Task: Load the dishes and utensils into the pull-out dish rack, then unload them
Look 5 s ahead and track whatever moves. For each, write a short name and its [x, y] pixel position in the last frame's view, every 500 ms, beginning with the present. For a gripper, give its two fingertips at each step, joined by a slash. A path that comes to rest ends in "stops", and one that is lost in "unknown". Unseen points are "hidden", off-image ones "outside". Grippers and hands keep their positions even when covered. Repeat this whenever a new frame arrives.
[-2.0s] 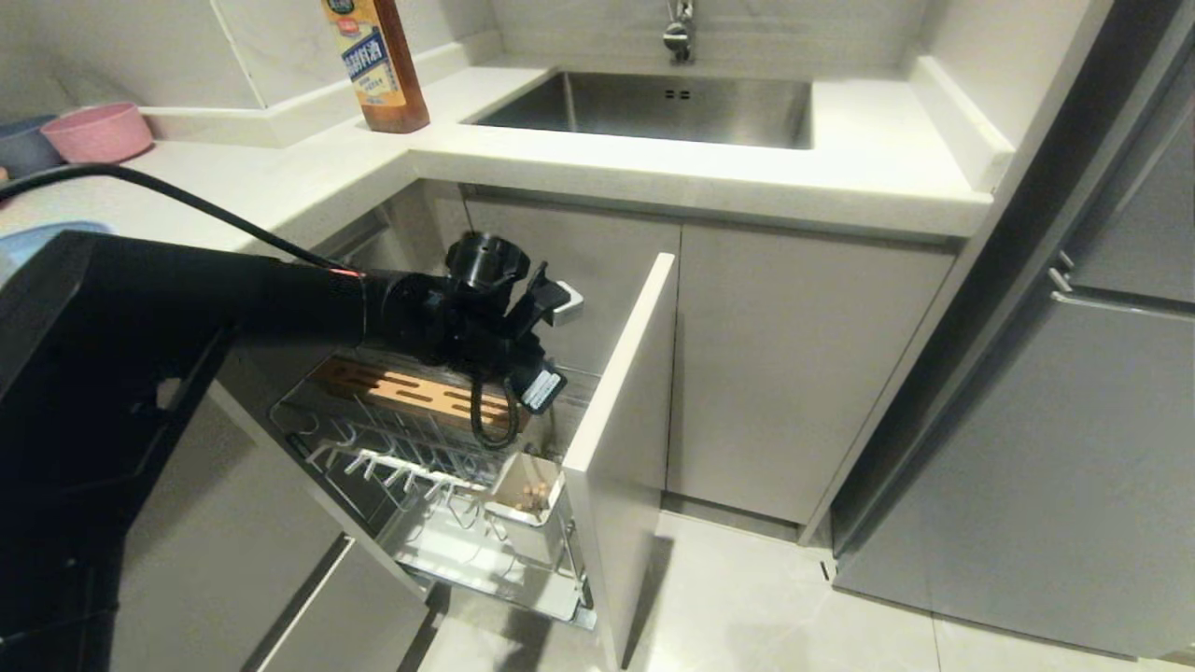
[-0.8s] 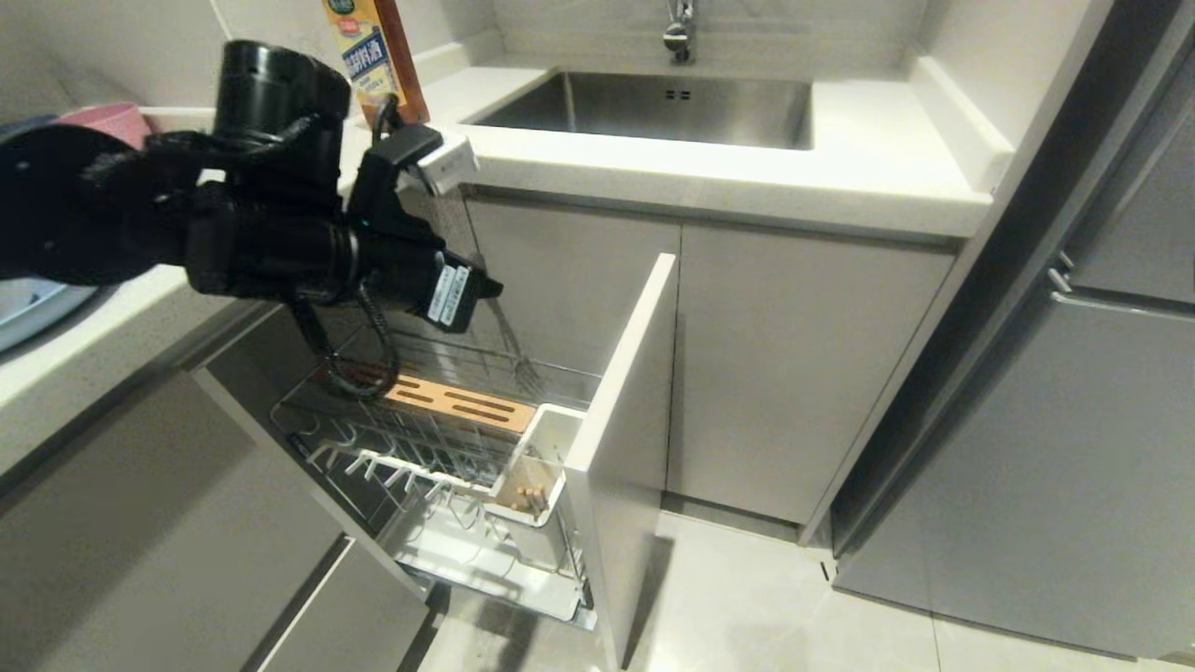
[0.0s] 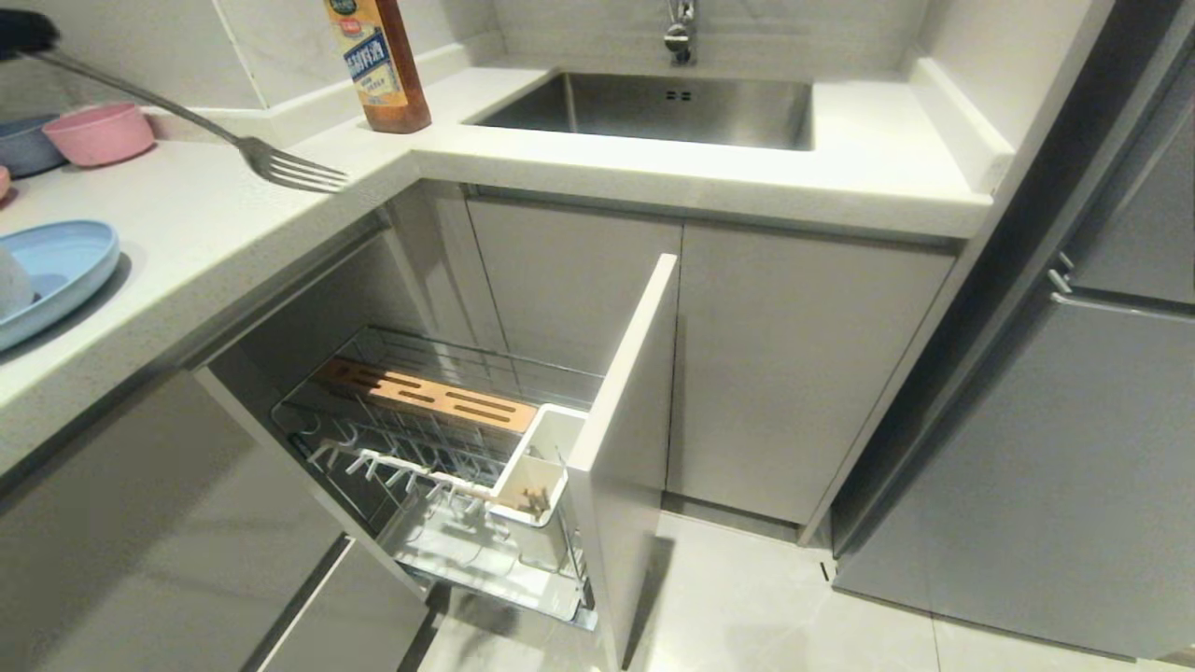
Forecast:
metal fork: [179, 114] hidden hidden [18, 249] [13, 233] [8, 218] [10, 257] [23, 264] stops
robot's left gripper: [61, 48]/[64, 46] outside outside outside outside outside outside outside outside outside outside

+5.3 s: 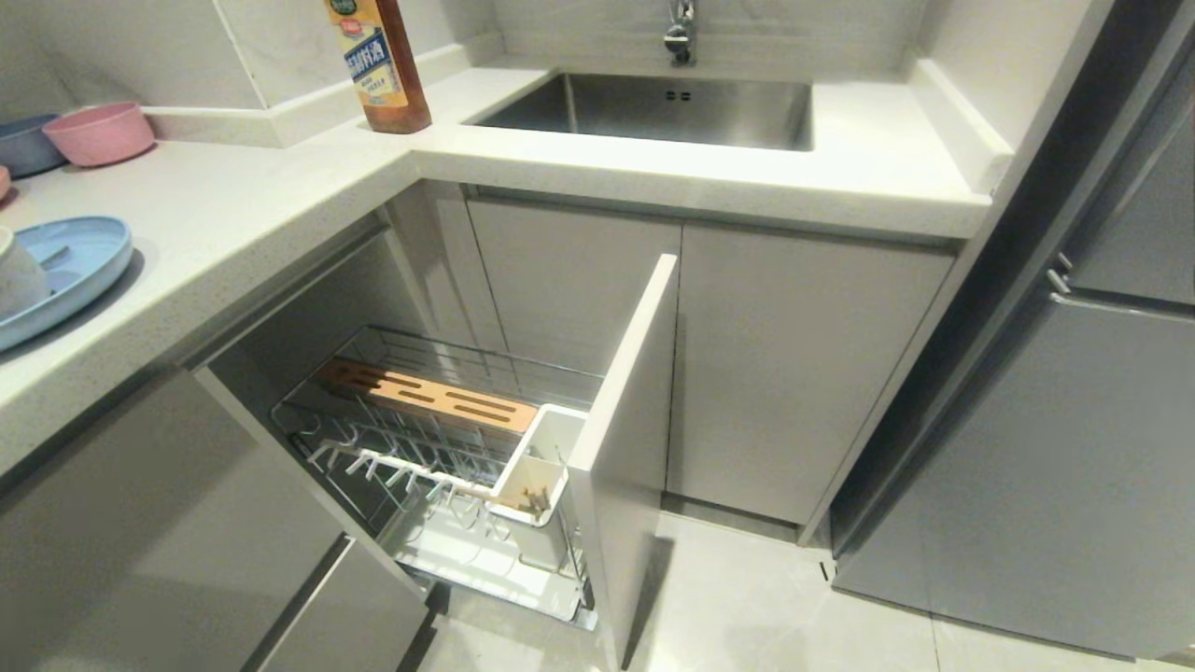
robot's left gripper: outside outside outside outside outside [157, 166]/[159, 165] [353, 381]/[358, 380] [397, 442]/[458, 432] [421, 487]/[503, 474] [442, 503]/[529, 487] [428, 511]/[521, 499]

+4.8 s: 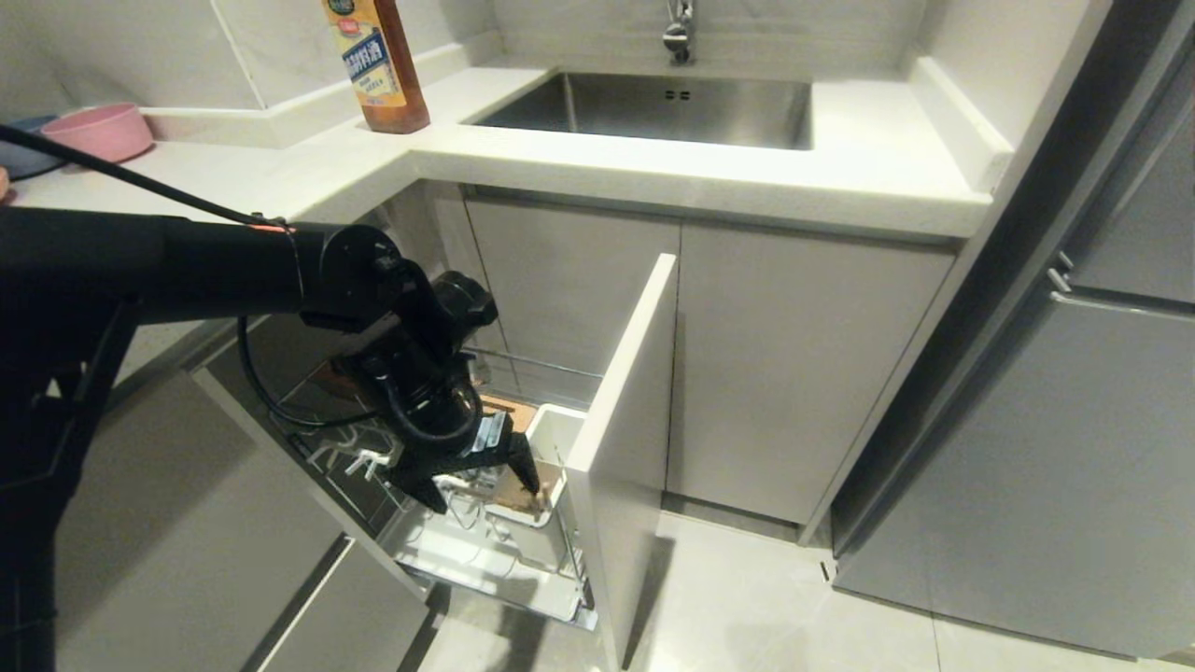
robot's left gripper: [440, 512]/[530, 496] [420, 510]/[515, 499] [390, 505]/[490, 499] [367, 503]/[470, 503] [370, 507]/[476, 502] [390, 519]/[494, 509] [402, 519]/[494, 512] [413, 533]/[503, 524] [426, 536]/[516, 522] [404, 499]/[500, 477] [325, 471]/[440, 459]

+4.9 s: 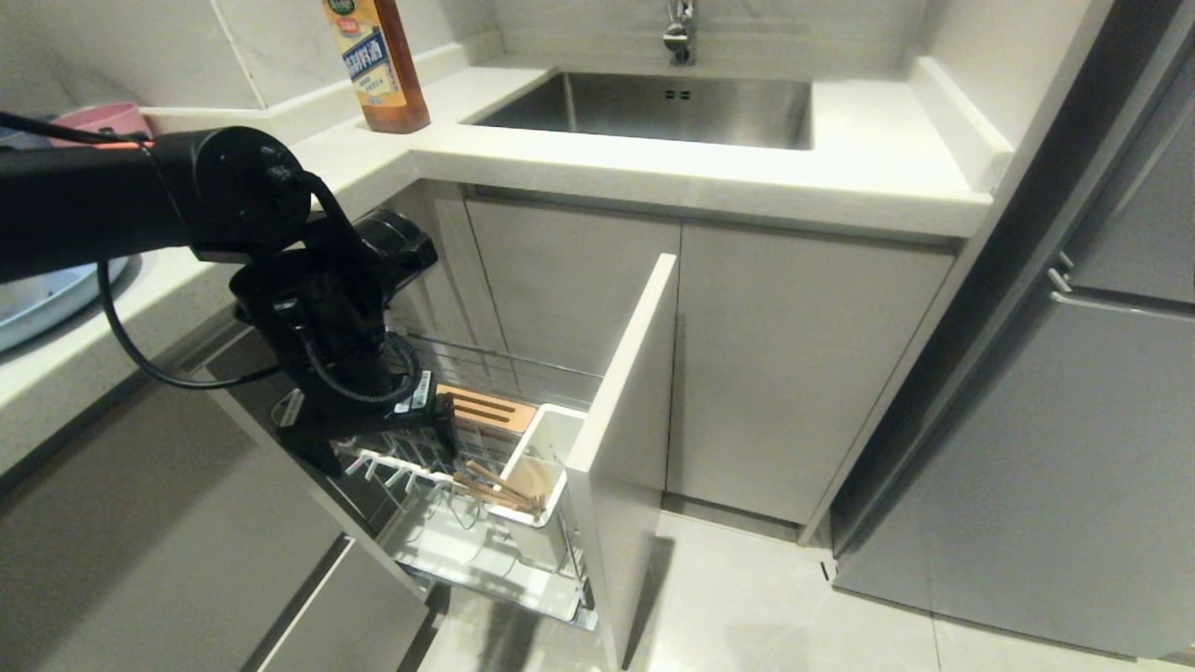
robot's left gripper: [334, 474]/[448, 460] [335, 474]/[446, 463] [359, 483]/[464, 472] [410, 502]/[511, 481] [417, 510]/[520, 486] [409, 514]/[508, 495] [417, 529]/[511, 515] [422, 523]/[515, 506] [420, 515]/[514, 496] [435, 514]/[502, 501] [466, 510]/[473, 508]

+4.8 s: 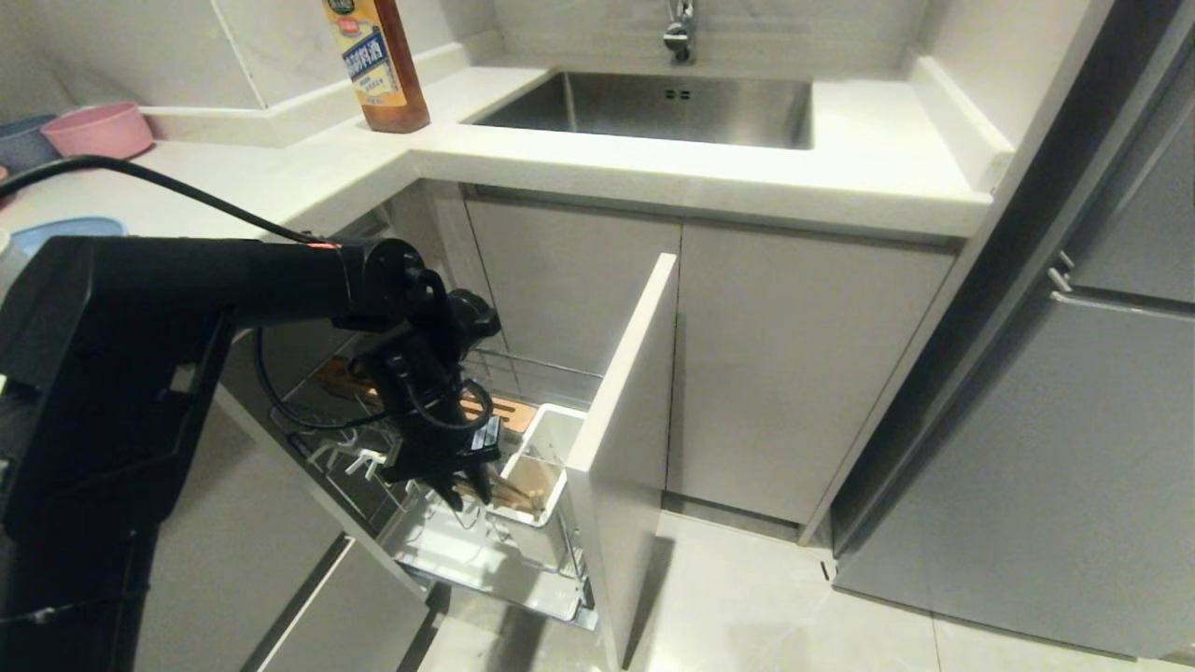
wooden chopstick: [502, 491] [492, 491] [483, 488] [475, 482] [464, 483] [443, 450] [420, 412] [397, 374] hidden hidden hidden
robot's left gripper: [458, 511]/[480, 506] [466, 509]/[473, 508] [451, 498]/[459, 497] [435, 486]/[443, 484] [422, 484]/[431, 482] [411, 478]/[421, 476] [387, 460]/[396, 458] [332, 415]/[342, 411] [147, 273]/[156, 266] outside outside

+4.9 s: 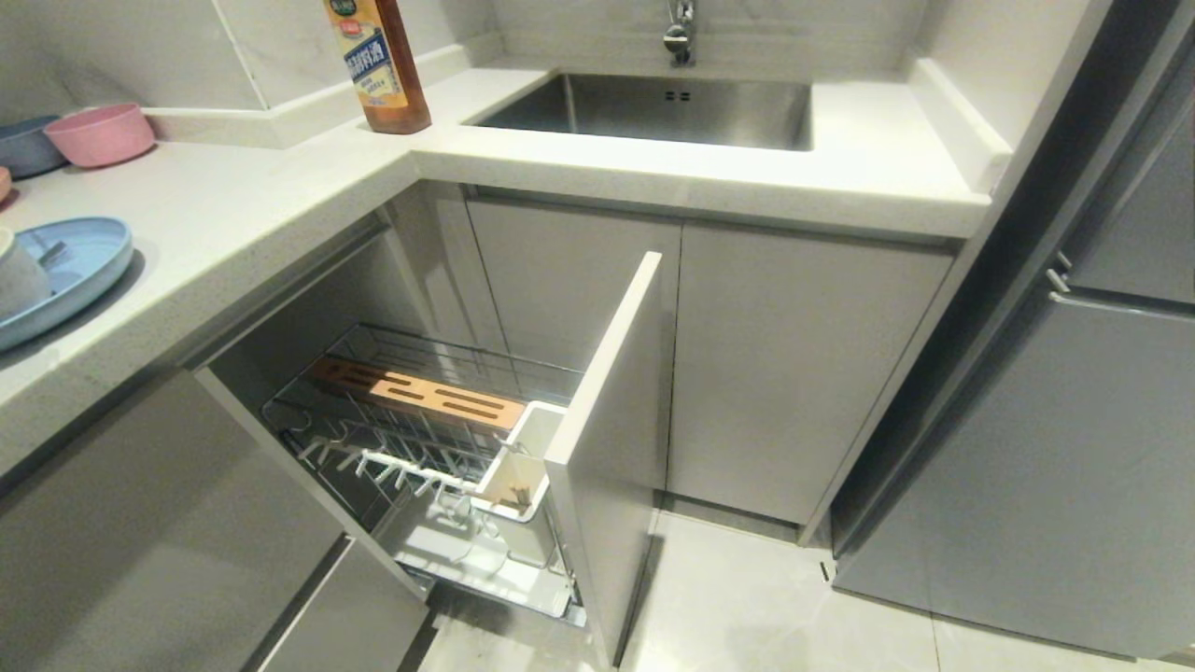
robot's left gripper: outside outside outside outside outside outside outside outside outside [414, 222]/[416, 222] [583, 392]/[585, 392]

